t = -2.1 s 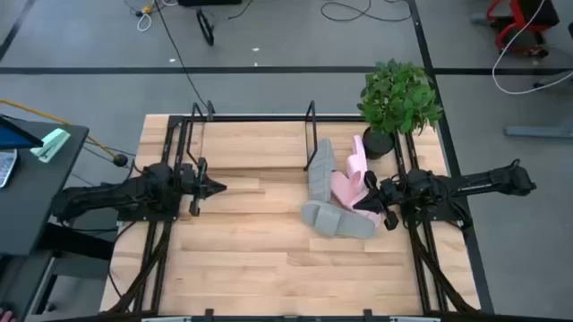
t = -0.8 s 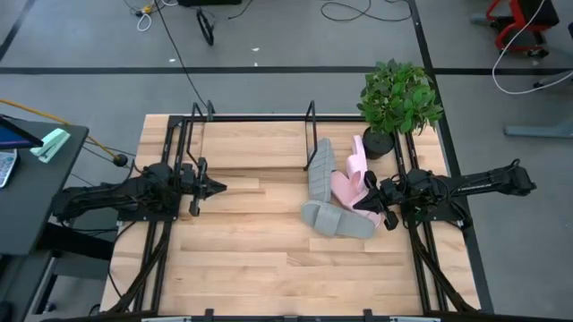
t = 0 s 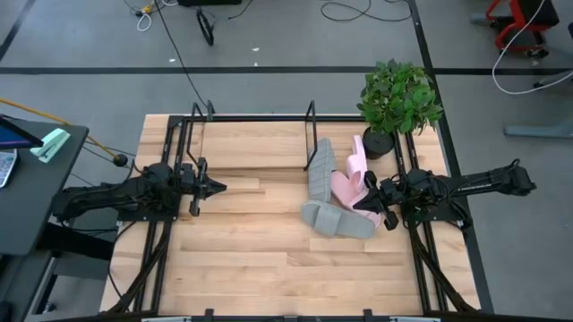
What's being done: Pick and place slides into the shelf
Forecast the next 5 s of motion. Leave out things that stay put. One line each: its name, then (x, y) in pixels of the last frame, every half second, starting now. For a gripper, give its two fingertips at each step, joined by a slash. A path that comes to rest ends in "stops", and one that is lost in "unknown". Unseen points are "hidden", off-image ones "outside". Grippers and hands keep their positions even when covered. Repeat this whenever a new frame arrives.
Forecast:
robot's right gripper: (353, 208)/(353, 208) (353, 208)/(353, 208) (353, 208)/(353, 208) (353, 208)/(353, 208) (355, 202)/(354, 201) (354, 209)/(354, 209) (356, 227)/(355, 226) (342, 229)/(342, 229) (343, 221)/(342, 217) (346, 223)/(341, 207) (342, 222)/(336, 203)

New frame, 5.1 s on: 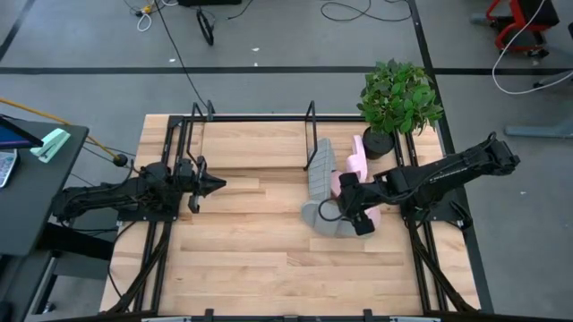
grey slide with strap facing up: (338, 220) (338, 220) (338, 220) (338, 221) (327, 211) (302, 186) (285, 167) (247, 169) (238, 158) (243, 156) (237, 140)
robot's left gripper: (226, 183)/(226, 184) (226, 183)/(226, 184) (226, 184)/(226, 184) (227, 184)/(226, 185) (227, 184)/(227, 185) (227, 184)/(227, 185) (225, 176)/(225, 178) (225, 179)/(224, 182) (226, 185)/(224, 192) (227, 193)/(225, 199) (227, 193)/(225, 198)
robot's right gripper: (340, 221)/(335, 203) (342, 220)/(338, 203) (337, 224)/(334, 207) (335, 219)/(334, 209) (333, 213)/(333, 210) (307, 179)/(308, 177) (298, 161)/(300, 160) (257, 165)/(259, 164) (249, 158)/(251, 157) (254, 155)/(256, 154) (246, 136)/(248, 136)

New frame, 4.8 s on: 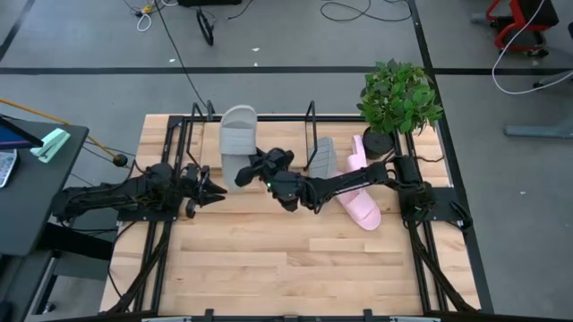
grey slide with strap facing up: (237, 148) (236, 129) (218, 131) (222, 122) (222, 123) (219, 118) (218, 120) (217, 122) (215, 124) (215, 127) (218, 131)
robot's left gripper: (227, 193)/(225, 198) (226, 201)/(224, 205) (221, 205)/(219, 209) (208, 194)/(206, 197) (205, 183)/(205, 186) (205, 182)/(205, 184) stops
robot's right gripper: (248, 145)/(250, 145) (247, 128)/(248, 128) (230, 127)/(231, 126) (232, 119)/(234, 119) (232, 121)/(234, 121) (229, 116)/(231, 115) (231, 117)/(232, 116) (224, 119)/(226, 119) (227, 120)/(228, 119) (225, 126)/(226, 125) (227, 129)/(229, 129)

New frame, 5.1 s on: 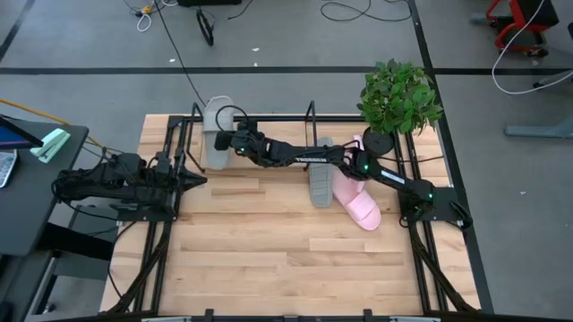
robot's left gripper: (207, 180)/(207, 181) (207, 180)/(207, 181) (207, 180)/(207, 181) (207, 180)/(207, 181) (208, 181)/(208, 182) (208, 181)/(208, 183) (212, 166)/(213, 167) (221, 163)/(221, 164) (216, 164)/(217, 165) stops

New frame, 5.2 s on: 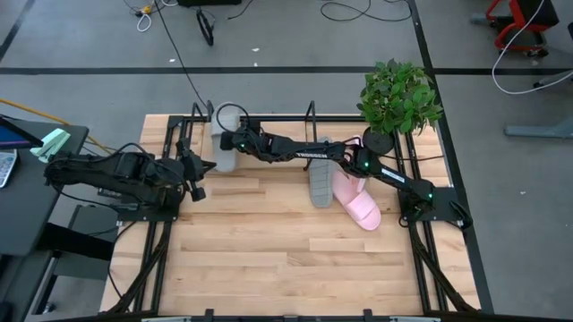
grey slide with strap facing up: (225, 137) (225, 141) (226, 142) (224, 144) (222, 145) stops
robot's right gripper: (233, 134)/(236, 134) (232, 136)/(237, 136) (226, 135)/(235, 134) (226, 140)/(236, 138) (224, 145)/(234, 141) (223, 147)/(234, 141) (221, 150)/(233, 142) (218, 147)/(229, 139) (221, 152)/(232, 143) (221, 155)/(231, 145) (224, 157)/(234, 146)

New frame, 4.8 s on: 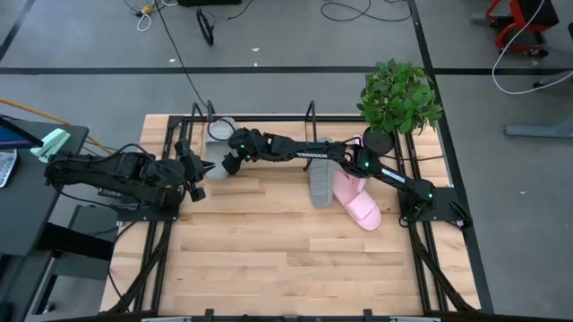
robot's right gripper: (224, 157)/(234, 146) (225, 154)/(235, 142) (279, 176)/(290, 161) (306, 214)/(320, 203) (329, 210)/(344, 208) (328, 206)/(343, 205) (328, 196)/(340, 197) (325, 191)/(337, 192) (320, 189)/(332, 189) (323, 191)/(329, 190) (322, 192)/(324, 191)

